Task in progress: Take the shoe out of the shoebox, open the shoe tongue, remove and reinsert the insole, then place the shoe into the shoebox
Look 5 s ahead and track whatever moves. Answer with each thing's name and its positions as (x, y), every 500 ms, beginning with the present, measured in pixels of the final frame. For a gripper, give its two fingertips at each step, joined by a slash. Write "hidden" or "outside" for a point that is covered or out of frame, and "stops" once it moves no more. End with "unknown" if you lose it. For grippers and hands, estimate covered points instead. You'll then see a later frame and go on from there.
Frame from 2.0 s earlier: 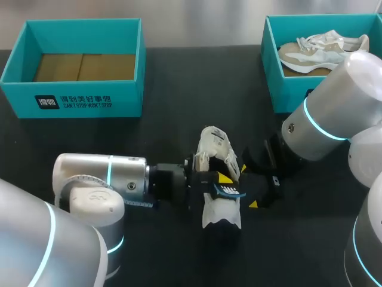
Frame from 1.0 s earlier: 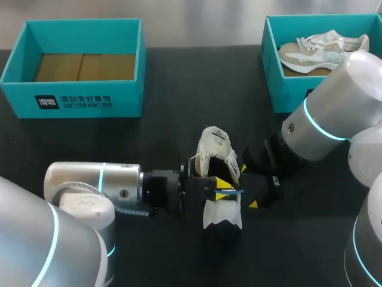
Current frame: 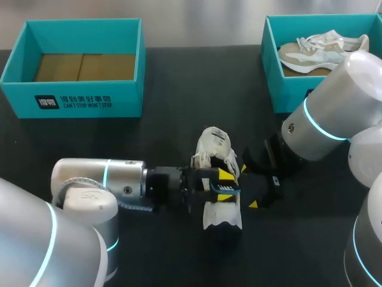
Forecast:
robot's left gripper: (233, 177)/(232, 189) (228, 185)/(228, 187) (231, 181)/(230, 183) (232, 180)/(231, 189) (230, 179)/(229, 193) (227, 187)/(226, 189) (231, 182)/(231, 184) (228, 175)/(225, 195) (228, 187)/(228, 189) (227, 183)/(226, 185) (228, 176)/(226, 192)

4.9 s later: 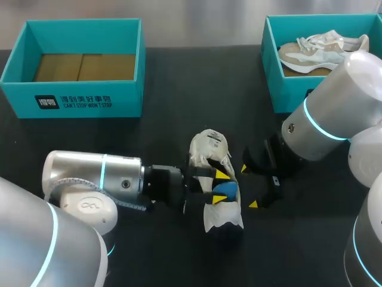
robot's left gripper: (228, 176)/(226, 192) (232, 177)/(232, 191) (231, 175)/(230, 190) (216, 173)/(213, 190) (202, 161)/(196, 177) (184, 147)/(175, 162) (171, 142)/(167, 145) (172, 137)/(171, 138) (187, 138)/(187, 138) (202, 146)/(202, 146) (214, 173)/(213, 173)
robot's right gripper: (251, 202)/(244, 171) (251, 202)/(244, 171) (251, 202)/(244, 171) (251, 201)/(245, 170) (280, 182)/(273, 152) (296, 179)/(289, 148) (301, 177)/(294, 146) (325, 169)/(319, 137) stops

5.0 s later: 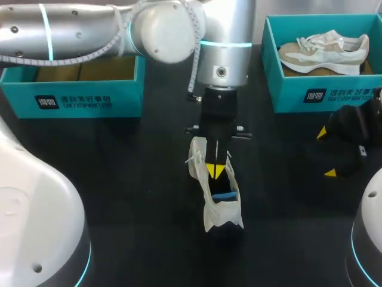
robot's left gripper: (214, 173)/(213, 173) (223, 176)/(222, 176) (218, 190)/(217, 190) (223, 202)/(222, 202) (228, 212)/(227, 212) (229, 213)/(228, 213) (226, 219)/(225, 219) (227, 208)/(226, 209) (222, 213)/(222, 213) (229, 208)/(228, 208) (229, 216)/(228, 216)

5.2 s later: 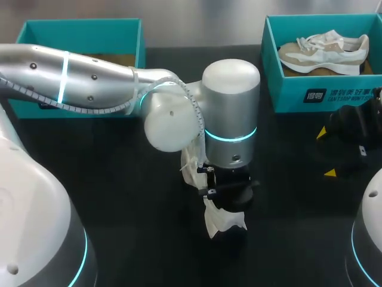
robot's left gripper: (227, 213)/(227, 213) (222, 197)/(221, 197) (219, 190)/(218, 190) (220, 187)/(204, 192) (230, 182)/(199, 191) (225, 168)/(192, 177) (222, 149)/(190, 157) (208, 125)/(186, 131) (209, 134)/(199, 137) (217, 165)/(210, 167) (214, 153)/(206, 155)

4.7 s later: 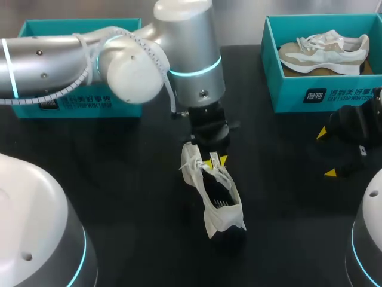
robot's left gripper: (219, 161)/(212, 164) (213, 160)/(206, 162) (218, 177)/(212, 179) (216, 182)/(212, 183) (222, 174)/(204, 179) (225, 167)/(192, 183) (229, 167)/(202, 189) (220, 170)/(207, 204) (212, 178)/(218, 215) (219, 194)/(230, 229) (221, 197)/(233, 230)

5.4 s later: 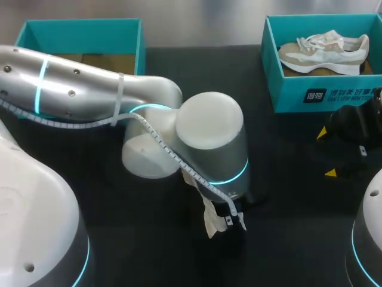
white and beige sneaker: (213, 190) (213, 190) (213, 190) (215, 181) (214, 158) (200, 117) (181, 86) (171, 72) (124, 32) (101, 16) (93, 14)
robot's left gripper: (227, 204)/(238, 236) (231, 215)/(239, 238) (231, 218)/(238, 235) (233, 222)/(236, 228) (229, 204)/(230, 211) (210, 158)/(210, 164) (183, 120)/(184, 126) (177, 114)/(178, 121) (125, 69)/(125, 75) (85, 43)/(83, 48) (75, 37)/(74, 42)

